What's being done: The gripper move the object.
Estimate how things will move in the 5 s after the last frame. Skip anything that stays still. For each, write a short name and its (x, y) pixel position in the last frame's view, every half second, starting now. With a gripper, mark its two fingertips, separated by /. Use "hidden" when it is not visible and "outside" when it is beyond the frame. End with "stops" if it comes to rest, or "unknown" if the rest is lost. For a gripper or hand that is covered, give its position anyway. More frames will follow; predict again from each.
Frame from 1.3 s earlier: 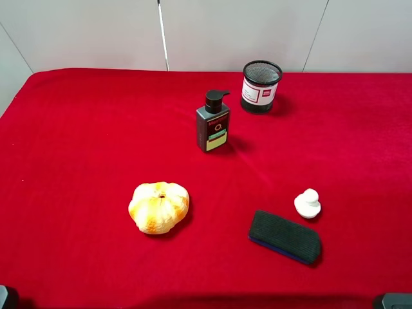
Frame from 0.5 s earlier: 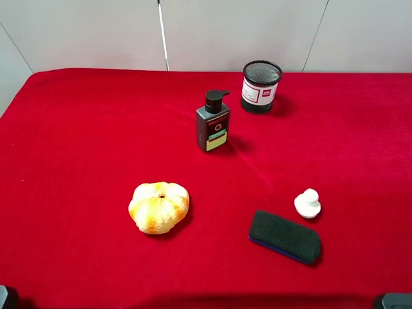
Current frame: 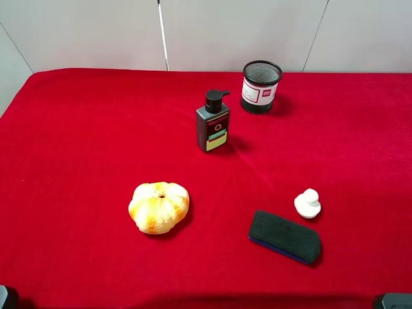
black robot gripper: outside outside outside outside outside outside (283, 39)/(330, 39) (275, 56)/(318, 55) (268, 69)/(309, 69) (267, 80)/(302, 80) (265, 91)/(295, 92)

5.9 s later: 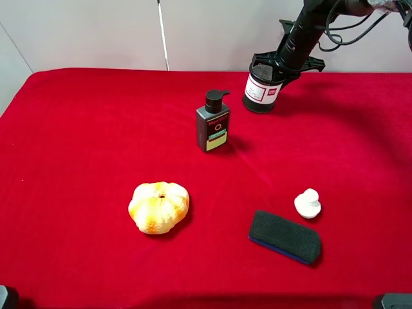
black mesh pen holder with white label: (265, 86) (265, 86) (267, 75) (273, 57) (277, 44) (228, 38) (171, 61) (117, 83) (106, 106) (105, 130) (110, 146)
black robot gripper: (275, 88)/(279, 89) (275, 88)/(280, 89) (278, 77)/(283, 79) (285, 60)/(291, 62) (291, 45)/(297, 48) (242, 40)/(249, 40) (187, 65)/(194, 62) (135, 89)/(141, 85) (123, 111)/(129, 108) (121, 135)/(127, 131) (126, 150)/(131, 146)

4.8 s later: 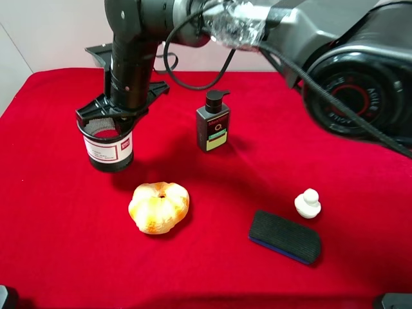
black mesh pen holder with white label: (107, 140) (115, 156) (119, 161) stops
black robot gripper: (123, 144)/(128, 140) (130, 158)/(135, 154) (129, 162)/(141, 155) (117, 161)/(152, 143) (109, 150)/(150, 130) (101, 133)/(146, 111) (88, 104)/(140, 81) (97, 96)/(153, 69) (140, 114)/(194, 80) (194, 112)/(247, 75) (271, 113)/(325, 76)

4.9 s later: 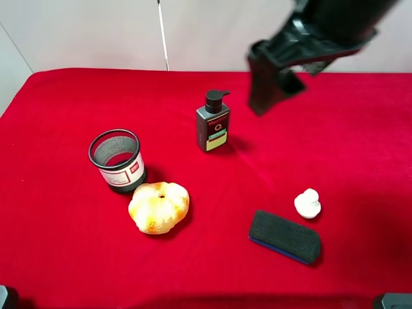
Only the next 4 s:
black robot gripper: (258, 116)/(311, 75) (333, 98)/(396, 80) outside outside outside outside outside outside outside

